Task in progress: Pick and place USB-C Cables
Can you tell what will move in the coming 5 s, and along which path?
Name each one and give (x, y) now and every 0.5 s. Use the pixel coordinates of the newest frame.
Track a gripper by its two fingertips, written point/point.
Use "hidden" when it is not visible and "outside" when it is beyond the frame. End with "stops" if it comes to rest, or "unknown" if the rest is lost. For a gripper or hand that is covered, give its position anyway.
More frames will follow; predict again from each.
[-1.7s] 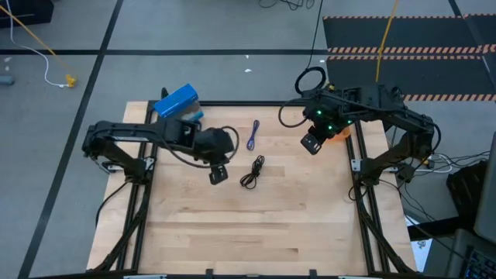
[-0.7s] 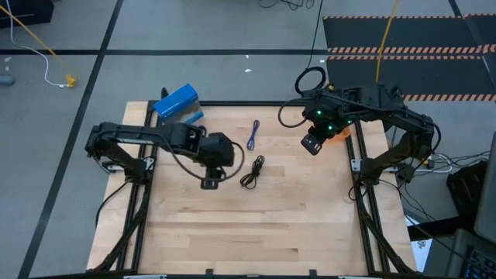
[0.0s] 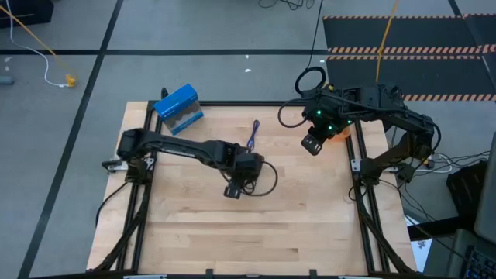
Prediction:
coiled black USB-C cable: (253, 172) (254, 174) (255, 177) (253, 179) (252, 180) (251, 180) (250, 179) (248, 178) (244, 170) (239, 160) (228, 149)
robot's left gripper: (246, 172)/(243, 182) (248, 177)/(245, 189) (246, 178)/(244, 193) (249, 183)/(248, 195) (256, 183)/(254, 195) (259, 185)/(258, 197) (257, 189)/(257, 193) (250, 191)/(250, 191) (246, 181)/(246, 182) (241, 172)/(241, 173) (232, 163)/(232, 164)
robot's right gripper: (307, 139)/(307, 139) (307, 139)/(307, 139) (307, 139)/(307, 138) (307, 139)/(307, 138) (307, 139)/(307, 138) (306, 138)/(306, 138) (306, 138)/(306, 138) (305, 138)/(305, 138) (301, 136)/(301, 136) (297, 134)/(297, 134) (278, 130)/(278, 130)

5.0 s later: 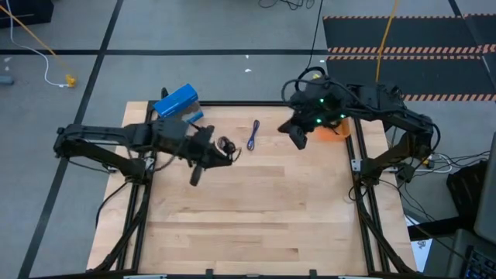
coiled black USB-C cable: (228, 149) (220, 135) (212, 122) (207, 111) (218, 111) (221, 111) (221, 108) (232, 102) (258, 100) (282, 113) (300, 133)
robot's left gripper: (232, 163)/(232, 164) (221, 150)/(221, 151) (211, 138)/(211, 139) (206, 121)/(206, 121) (219, 121)/(219, 122) (220, 120)/(219, 122) (220, 118)/(219, 121) (214, 119)/(210, 129) (197, 116)/(197, 125) (200, 127)/(202, 135) (203, 133)/(206, 141)
robot's right gripper: (278, 130)/(278, 130) (250, 130)/(250, 127) (245, 127)/(244, 115) (226, 123)/(232, 104) (219, 119)/(226, 101) (222, 113)/(224, 106) (223, 110)/(224, 108) (231, 106)/(232, 104) (261, 105)/(261, 104) (284, 123)/(285, 122) (308, 142)/(309, 141)

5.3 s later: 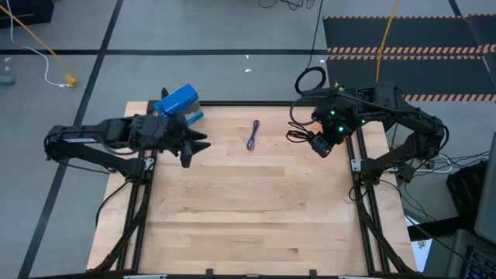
coiled black USB-C cable: (304, 137) (298, 137) (296, 124) (307, 113) (317, 112) (328, 113) (331, 114) (331, 116) (331, 118) stops
robot's right gripper: (312, 148)/(313, 147) (307, 147)/(308, 146) (304, 133)/(305, 132) (314, 121)/(315, 121) (328, 117)/(330, 116) (340, 116)/(342, 116) (339, 109)/(340, 109) (337, 121)/(338, 121) (336, 122)/(337, 122) (335, 130)/(341, 130) (329, 119)/(337, 120)

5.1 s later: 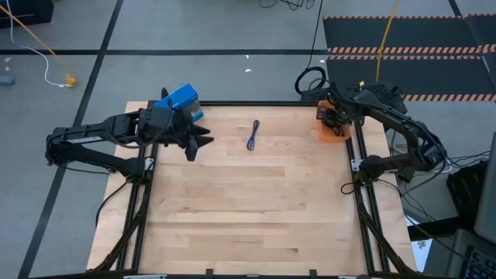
robot's left gripper: (210, 132)/(214, 139) (209, 126)/(213, 132) (208, 124)/(213, 129) (208, 124)/(213, 129) (209, 125)/(213, 130) (216, 118)/(220, 124) (233, 117)/(238, 123) (234, 116)/(240, 122) (232, 111)/(239, 117) (233, 112)/(239, 118) (227, 113)/(233, 118)
robot's right gripper: (329, 119)/(337, 121) (316, 118)/(323, 119) (311, 111)/(319, 110) (295, 104)/(301, 102) (283, 114)/(288, 110) (273, 122)/(277, 115) (274, 123)/(277, 115) (278, 122)/(280, 114) (277, 124)/(279, 116) (276, 123)/(278, 115) (259, 112)/(264, 105)

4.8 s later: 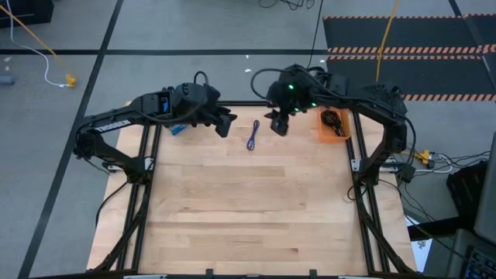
bundled purple USB-C cable: (253, 135) (253, 135) (253, 135) (253, 135) (254, 136) (256, 136) (257, 135) (258, 135) (260, 133) (272, 127) (291, 123)
robot's left gripper: (230, 111)/(236, 117) (216, 120)/(223, 124) (203, 126)/(211, 131) (204, 125)/(211, 131) (204, 126)/(211, 132) (205, 127)/(212, 133) (205, 128)/(212, 134) (205, 130)/(212, 136) (206, 130)/(213, 136) (207, 129)/(214, 135) (210, 131)/(217, 137)
robot's right gripper: (265, 115)/(268, 107) (253, 118)/(259, 114) (246, 123)/(254, 121) (245, 130)/(253, 129) (250, 137)/(259, 137) (252, 141)/(258, 140) (255, 141)/(256, 141) (257, 140)/(257, 140) (259, 135)/(259, 135) (271, 129)/(271, 129) (289, 125)/(289, 125)

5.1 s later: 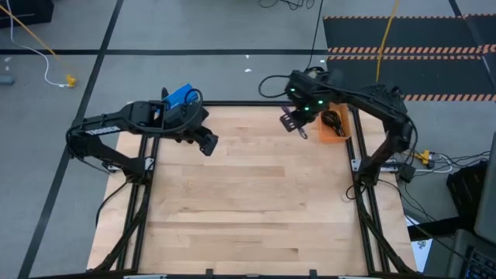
bundled purple USB-C cable: (295, 122) (312, 124) (320, 118) (332, 112) (343, 106) (346, 105) (341, 113) (336, 119) (332, 121) stops
robot's right gripper: (294, 125)/(294, 125) (311, 126)/(312, 126) (317, 118)/(318, 118) (328, 101)/(328, 101) (339, 108)/(339, 108) (342, 106)/(342, 106) (339, 111)/(339, 111) (331, 116)/(331, 116) (329, 120)/(329, 120) (328, 118)/(331, 119) (323, 115)/(328, 115)

